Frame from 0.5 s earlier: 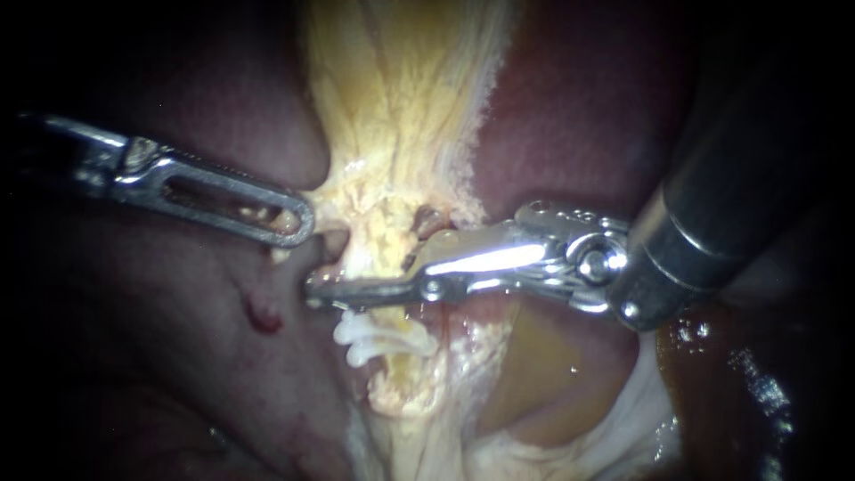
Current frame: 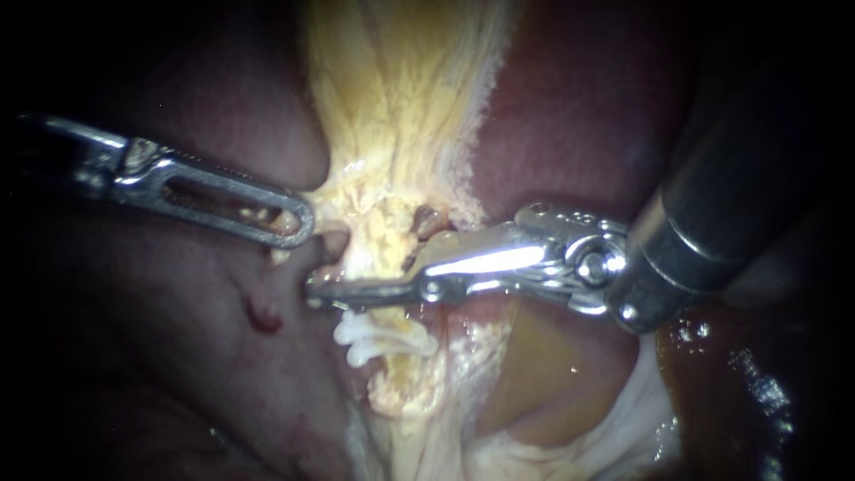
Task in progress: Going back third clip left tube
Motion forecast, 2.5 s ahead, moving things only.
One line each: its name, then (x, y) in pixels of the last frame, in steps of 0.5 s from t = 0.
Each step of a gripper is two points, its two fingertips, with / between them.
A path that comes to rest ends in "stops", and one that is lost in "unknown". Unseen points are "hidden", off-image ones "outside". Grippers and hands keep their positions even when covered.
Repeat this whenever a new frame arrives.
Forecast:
white plastic surgical clip: (363, 285) (370, 307) (382, 278) (387, 281) (393, 284) (398, 287)
pale yellow cystic duct: (383, 302) (389, 310) (399, 302) (404, 304) (409, 306) (414, 307)
left gripper: (313, 224)/(309, 218) (313, 224)/(309, 218) (315, 227)/(311, 220) (338, 232)/(335, 225) (362, 238)/(359, 229) (385, 243)/(382, 234)
right gripper: (309, 279)/(309, 301) (326, 317)/(323, 351) (349, 255)/(351, 325) (404, 247)/(408, 322) (460, 238)/(464, 320) (516, 230)/(521, 318)

